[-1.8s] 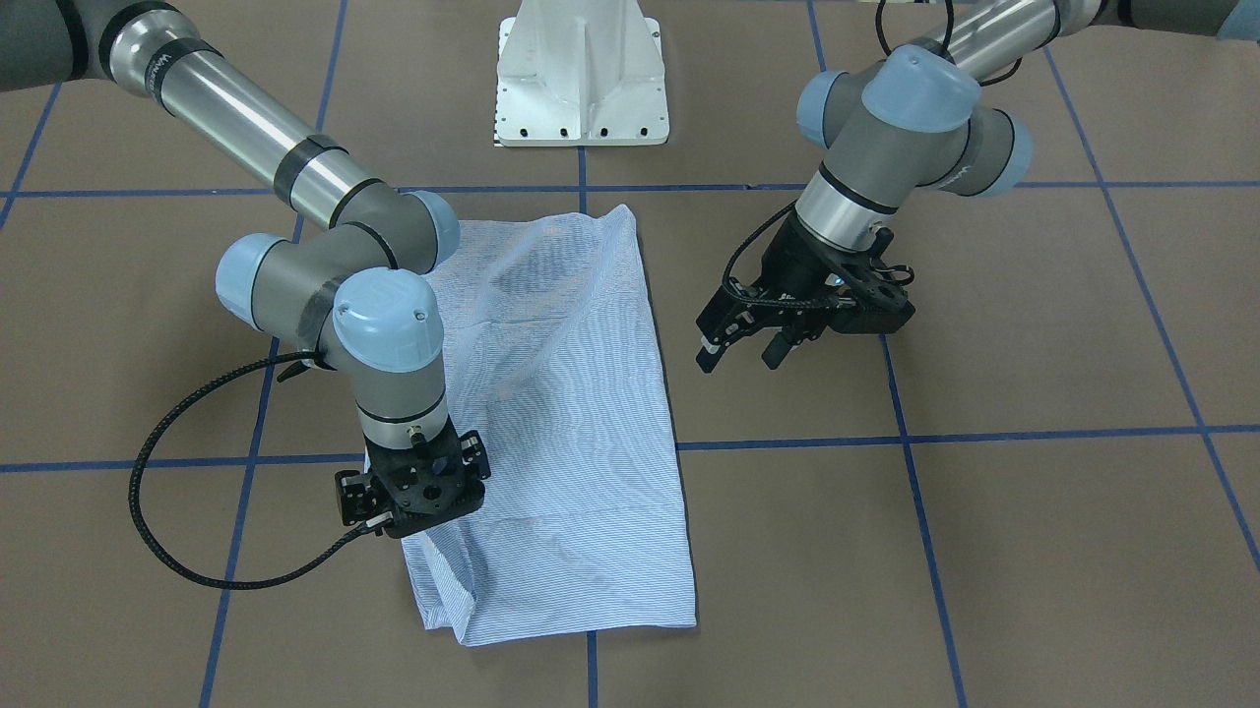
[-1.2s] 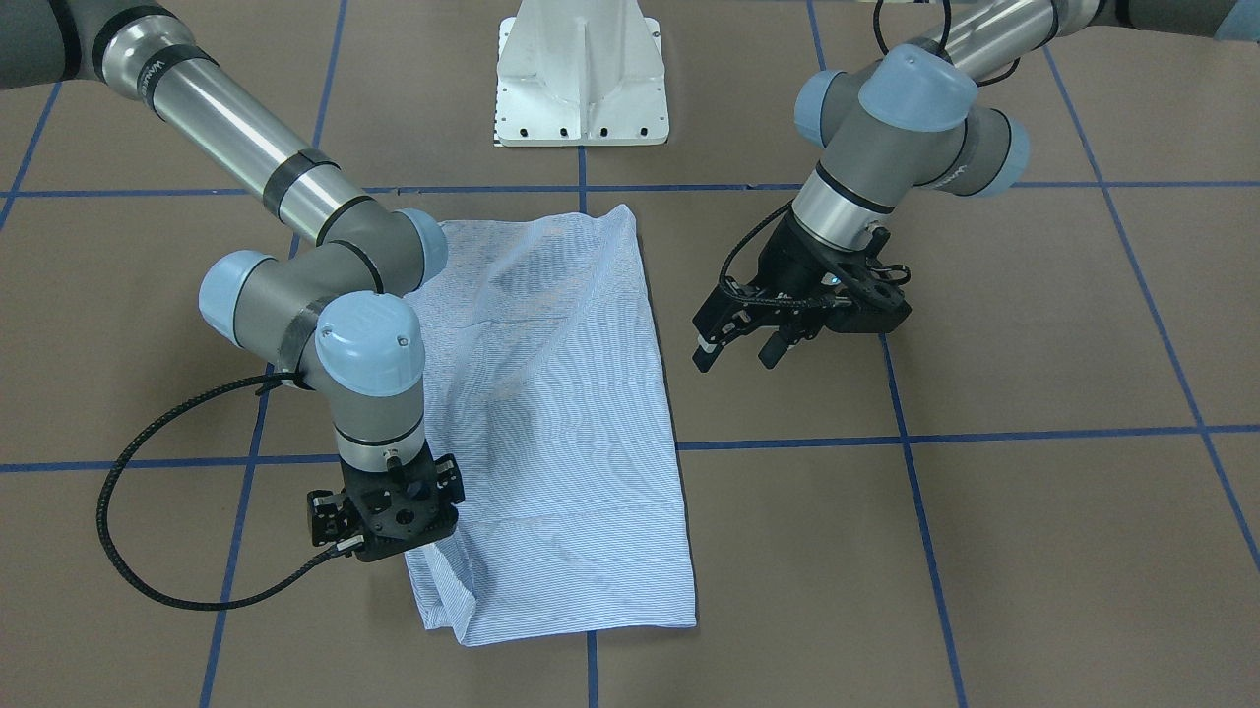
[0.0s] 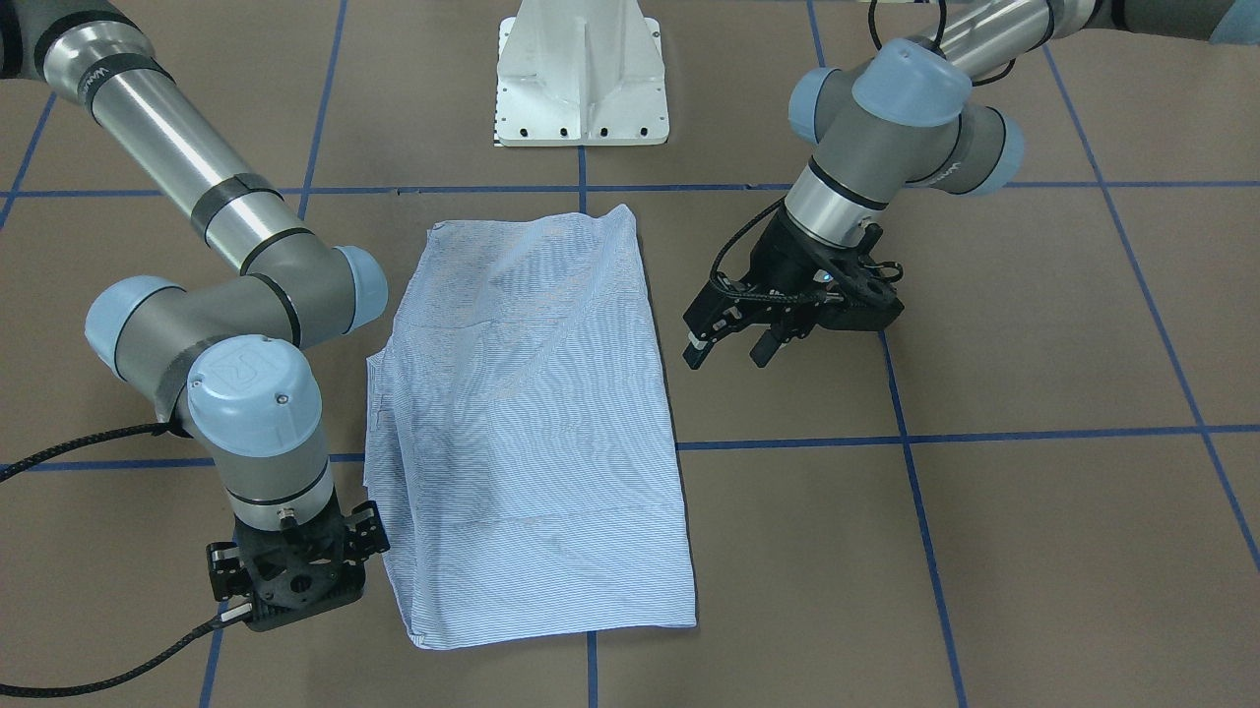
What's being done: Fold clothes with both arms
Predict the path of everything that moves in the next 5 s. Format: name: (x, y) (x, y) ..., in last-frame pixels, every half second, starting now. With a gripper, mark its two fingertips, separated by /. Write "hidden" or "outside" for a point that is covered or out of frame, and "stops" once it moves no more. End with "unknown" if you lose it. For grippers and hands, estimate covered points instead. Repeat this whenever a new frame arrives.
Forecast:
robot's left gripper: (753, 365)/(691, 366) (753, 366)/(691, 367) (747, 366)/(685, 367) (744, 366)/(681, 366) (740, 365)/(677, 365) (737, 362)/(674, 361) stops
robot's right gripper: (382, 561)/(292, 590) (443, 526)/(360, 552) (432, 514)/(352, 538) (386, 528)/(304, 553) (356, 535)/(271, 561) (359, 497)/(274, 525) (415, 440)/(338, 464) (401, 424)/(327, 445) (387, 422)/(313, 440) (380, 421)/(306, 439) (377, 420)/(303, 437)

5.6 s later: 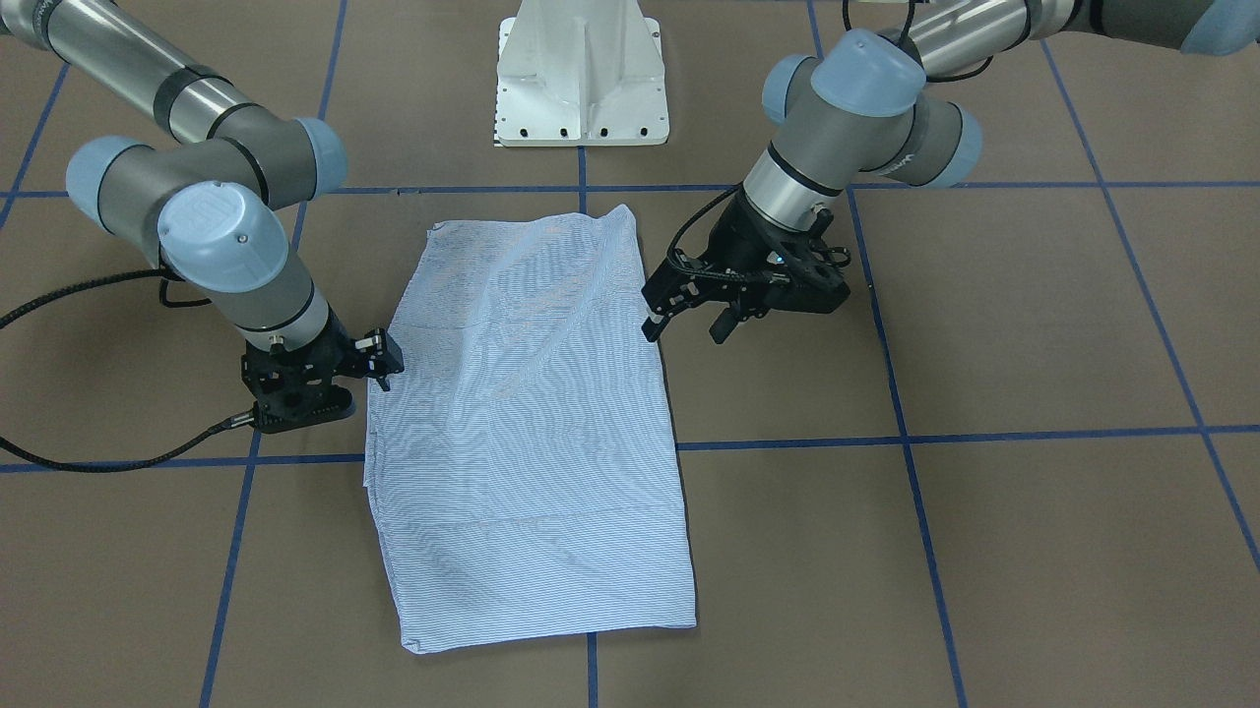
robot's left gripper: (699, 327)/(637, 324) (657, 260)/(599, 261) (648, 230)/(592, 235) (644, 221)/(591, 227) (643, 228)/(598, 234) (644, 233)/(607, 239) (640, 232)/(605, 237) (638, 232)/(603, 238) (635, 234)/(605, 239) (621, 237)/(620, 237) (624, 227)/(623, 227)
robot's right gripper: (385, 371)/(309, 387) (403, 309)/(328, 318) (435, 261)/(363, 270) (440, 250)/(368, 258) (439, 249)/(368, 257) (439, 249)/(368, 257) (436, 251)/(365, 258) (434, 252)/(363, 259) (434, 252)/(363, 259) (436, 251)/(364, 257) (466, 240)/(398, 241)

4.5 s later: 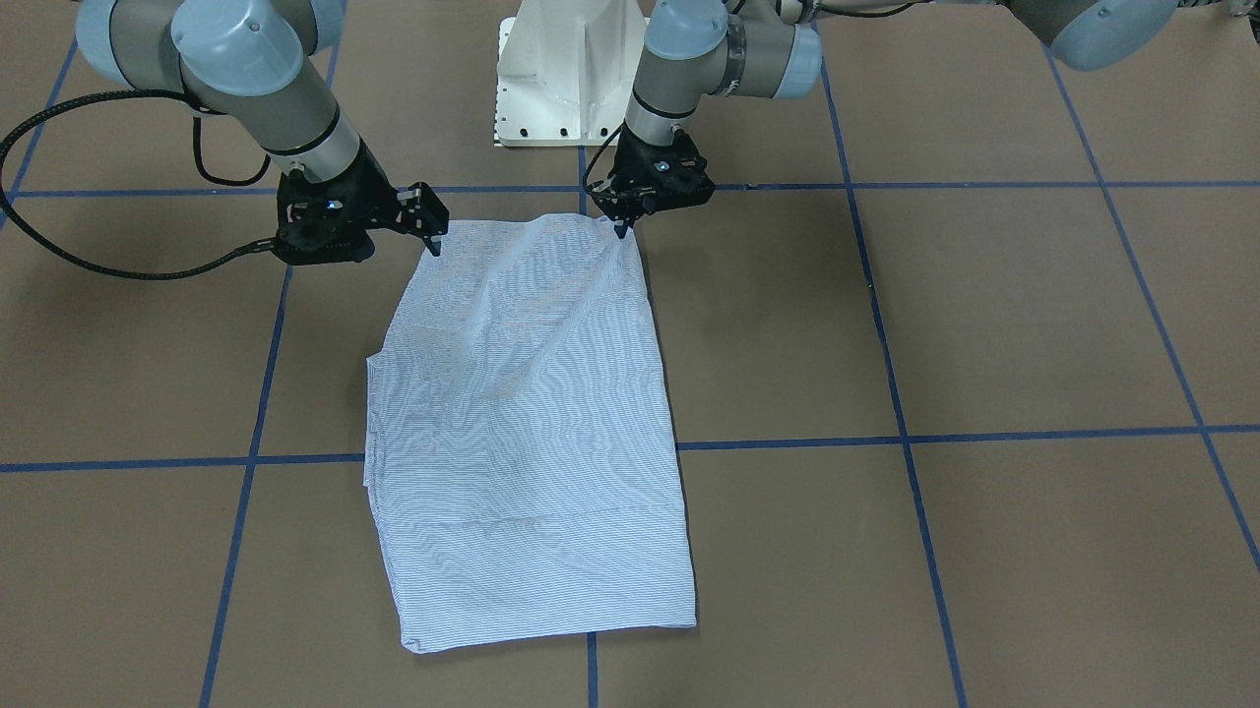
robot's right gripper: (436, 251)/(365, 257) (467, 240)/(400, 241) (502, 227)/(441, 221) (500, 233)/(444, 219) (489, 239)/(433, 220) (488, 240)/(433, 221) (486, 239)/(431, 220) (486, 241)/(431, 222) (484, 242)/(432, 224) (477, 242)/(444, 230) (463, 239)/(460, 238)

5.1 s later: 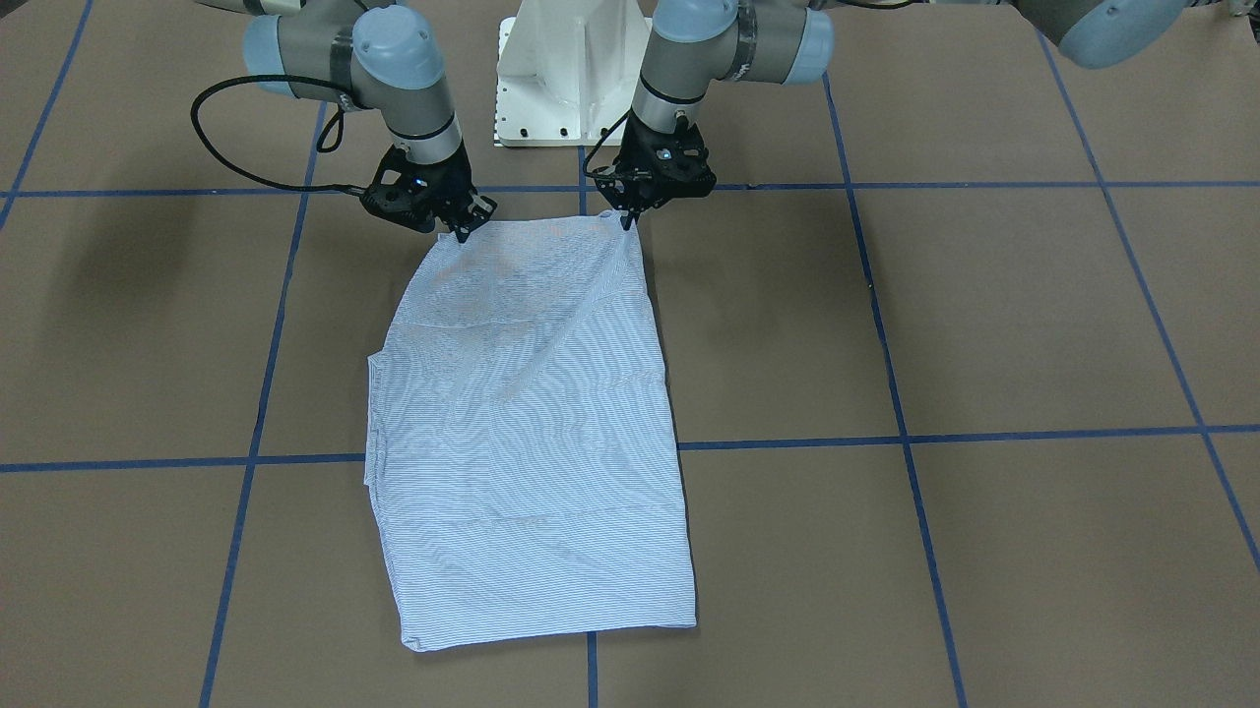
light blue striped garment: (530, 437) (532, 434) (538, 398) (545, 343) (552, 316) (560, 289) (566, 276) (568, 304) (571, 322) (573, 331) (573, 337)
robot's left gripper: (626, 229)/(626, 229) (623, 223)/(623, 223) (620, 193)/(620, 193) (626, 138)/(626, 138) (632, 59)/(632, 59) (636, 50)/(635, 50) (654, 112)/(653, 112) (672, 190)/(671, 190) (680, 252)/(679, 252) (684, 292)/(683, 292) (676, 311)/(676, 311)
robot's right gripper: (464, 239)/(461, 238) (468, 234)/(466, 233) (477, 193)/(476, 193) (479, 132)/(478, 132) (476, 75)/(474, 75) (464, 92)/(462, 92) (462, 163)/(460, 163) (475, 214)/(473, 213) (487, 261)/(485, 260) (486, 318)/(484, 317) (503, 351)/(501, 350)

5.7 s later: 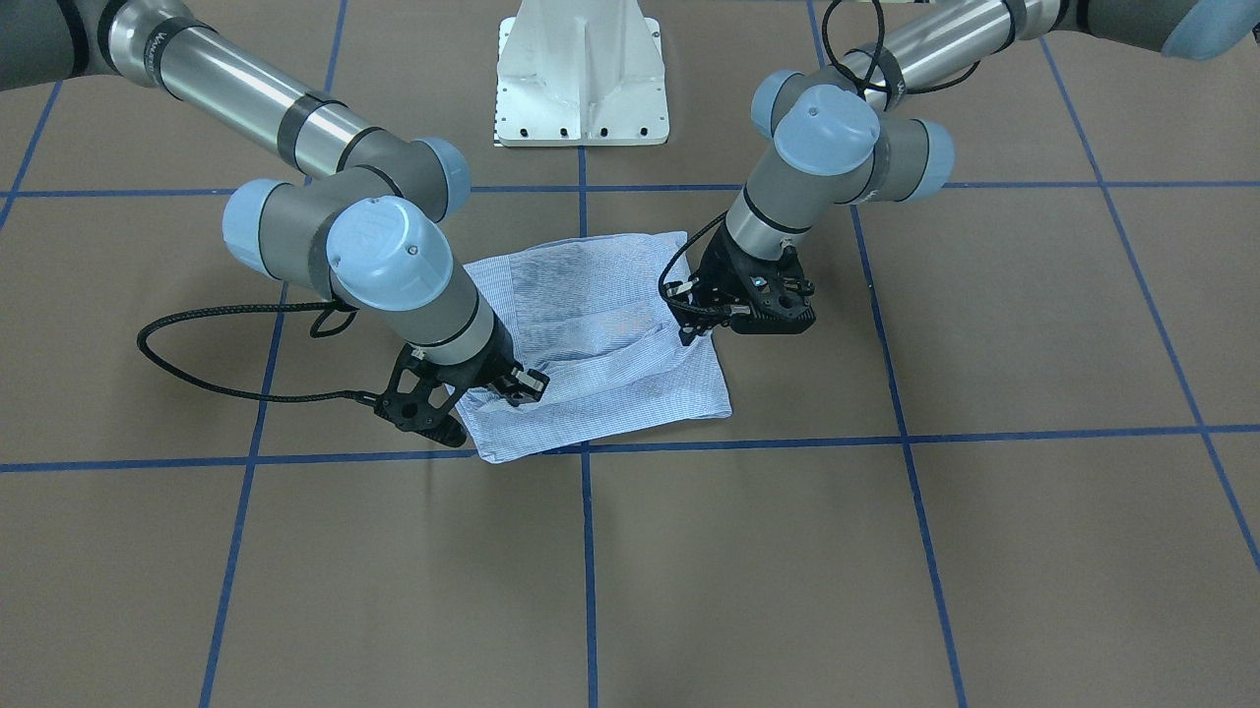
robot's left gripper: (685, 343)/(684, 343) (703, 363)/(678, 364) (774, 389)/(710, 394) (854, 411)/(789, 415) (887, 419)/(821, 423) (893, 419)/(827, 423) (899, 419)/(833, 424) (946, 431)/(877, 431) (1156, 436)/(1073, 423) outside outside
robot's right gripper: (517, 399)/(515, 398) (535, 415)/(510, 406) (566, 400)/(499, 384) (620, 347)/(552, 345) (637, 353)/(570, 360) (661, 405)/(593, 415) (680, 455)/(608, 467) (646, 479)/(561, 489) (574, 471)/(478, 482) (240, 406)/(122, 430) outside

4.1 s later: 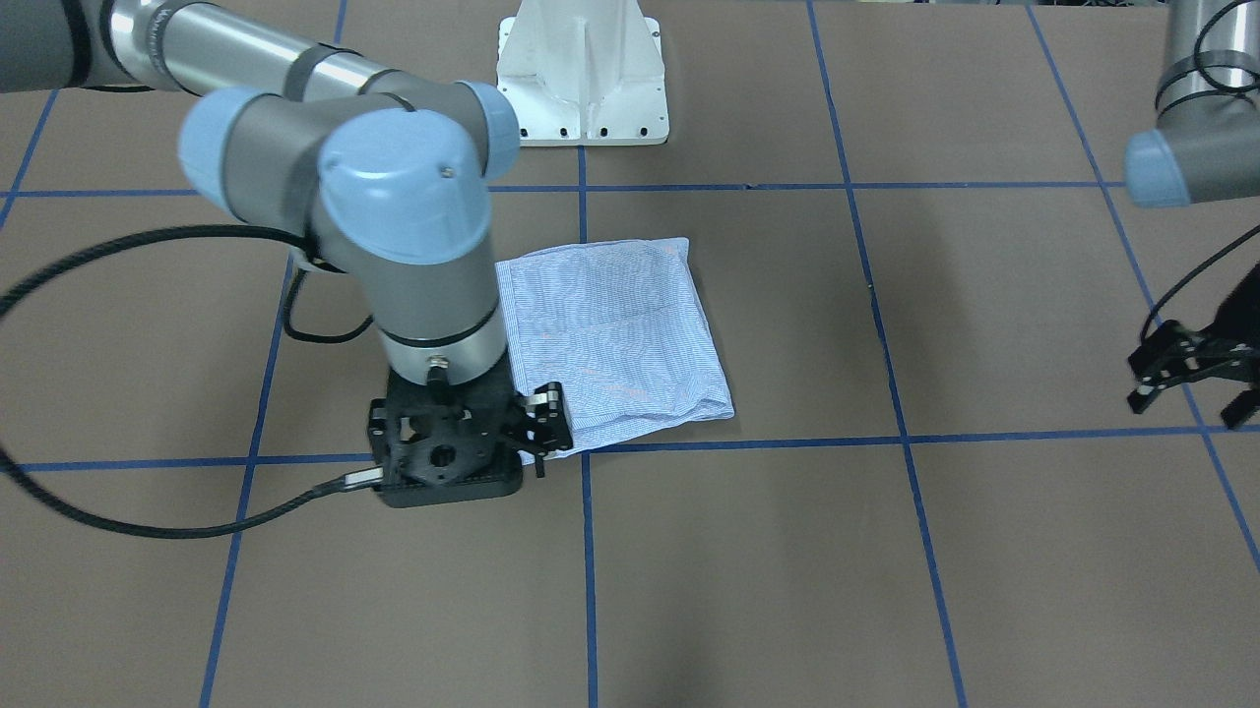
robot's left gripper: (1216, 426)/(1130, 412) outside outside outside outside outside outside stops
robot's right gripper: (537, 469)/(437, 480) (142, 384)/(19, 410) outside outside outside outside outside outside outside outside outside

